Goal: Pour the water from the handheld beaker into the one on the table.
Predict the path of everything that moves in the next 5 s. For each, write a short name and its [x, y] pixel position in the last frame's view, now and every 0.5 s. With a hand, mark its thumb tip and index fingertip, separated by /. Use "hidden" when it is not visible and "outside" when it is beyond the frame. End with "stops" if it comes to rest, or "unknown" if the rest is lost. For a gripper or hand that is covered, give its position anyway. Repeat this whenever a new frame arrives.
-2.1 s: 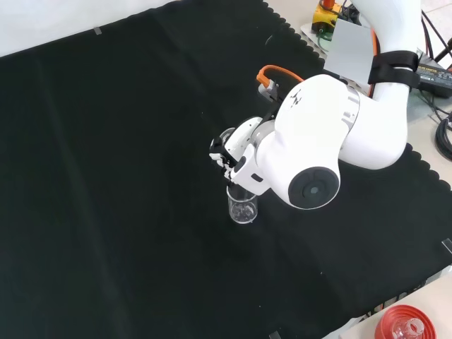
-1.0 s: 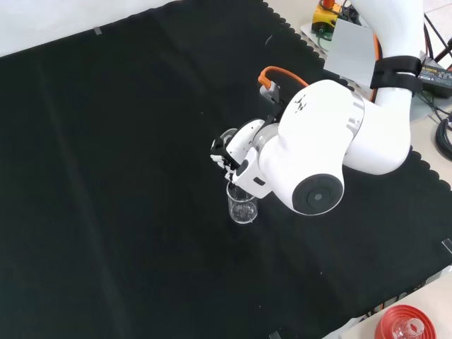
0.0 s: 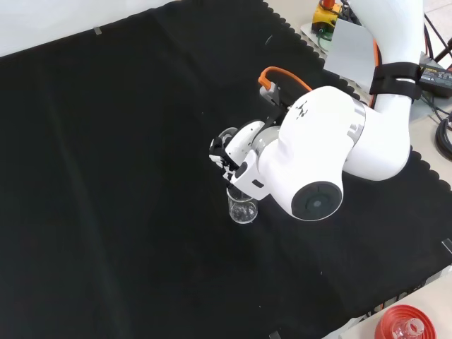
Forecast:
white five-fingered robot hand: [256, 148]/[227, 173] [255, 146]/[225, 171] [255, 146]/[225, 170] [254, 145]/[224, 170] [255, 145]/[225, 170] [255, 146]/[225, 171] [256, 146]/[226, 172] [256, 146]/[226, 172] [256, 145]/[227, 172] [255, 143]/[224, 169] [255, 141]/[221, 165]

